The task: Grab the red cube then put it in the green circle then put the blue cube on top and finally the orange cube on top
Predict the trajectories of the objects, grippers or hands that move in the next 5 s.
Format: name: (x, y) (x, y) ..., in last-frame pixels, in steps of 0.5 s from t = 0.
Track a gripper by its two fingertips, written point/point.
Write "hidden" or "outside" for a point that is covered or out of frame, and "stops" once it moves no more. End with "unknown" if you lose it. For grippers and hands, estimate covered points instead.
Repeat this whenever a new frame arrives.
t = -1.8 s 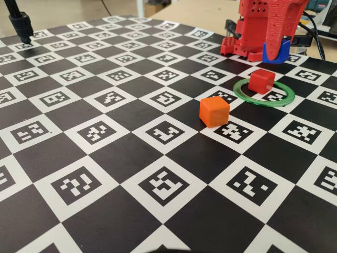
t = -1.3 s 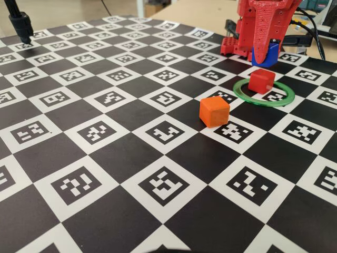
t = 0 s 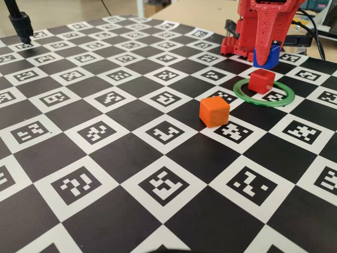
blue cube: (266, 56) (266, 58) (265, 59) (265, 61) stops
red robot gripper: (261, 65)/(271, 56) (261, 67)/(271, 58) (260, 68)/(270, 59) (260, 70)/(270, 61) (259, 71)/(269, 61) (259, 72)/(270, 61) (260, 72)/(272, 60) (260, 66)/(276, 55) (263, 46)/(279, 40) (245, 24)/(270, 20) (227, 19)/(261, 15)

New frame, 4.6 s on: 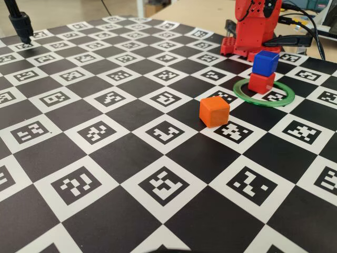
red robot gripper: (239, 20)/(267, 16) (225, 19)/(259, 15) (222, 46)/(256, 34) (204, 79)/(240, 67) (196, 97)/(233, 84) (192, 111)/(229, 97) (188, 122)/(226, 108) (186, 123)/(228, 110) (185, 123)/(231, 113) (181, 121)/(230, 112) (184, 116)/(230, 108)

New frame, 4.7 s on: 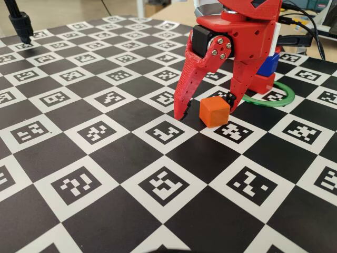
orange cube: (214, 112) (216, 105) (218, 98) (224, 73) (235, 27) (246, 7) (262, 9) (273, 15) (269, 30) (273, 33) (273, 34)
red robot gripper: (179, 119)/(229, 112) (188, 113)/(230, 105) (196, 107)/(231, 99) (207, 83)/(236, 75) (217, 38)/(246, 29) (230, 18)/(256, 10) (248, 21)/(269, 13) (262, 26)/(279, 18) (257, 41)/(275, 32) (262, 44)/(279, 35) (261, 45)/(278, 36)

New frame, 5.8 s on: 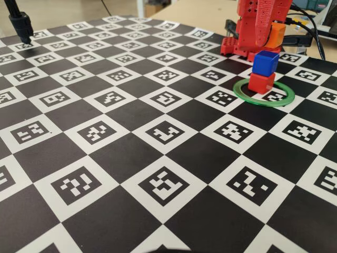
orange cube: (272, 35) (271, 37) (271, 39) (270, 41) (269, 42) stops
red robot gripper: (260, 46)/(277, 37) (260, 48)/(277, 39) (260, 50)/(276, 41) (260, 52)/(276, 43) (260, 53)/(275, 44) (260, 53)/(275, 44) (259, 54)/(275, 45) (259, 55)/(274, 45) (257, 56)/(275, 45) (252, 53)/(274, 43) (251, 40)/(274, 35)

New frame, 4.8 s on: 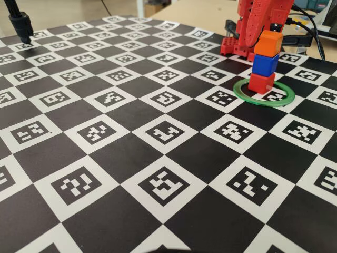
red robot gripper: (250, 46)/(274, 40) (251, 30)/(271, 28) (241, 10)/(254, 13) (215, 9)/(216, 10) (192, 29)/(191, 31) (188, 51)/(186, 52) (188, 56)/(185, 58) (194, 59)/(190, 61) (202, 65)/(198, 67) stops

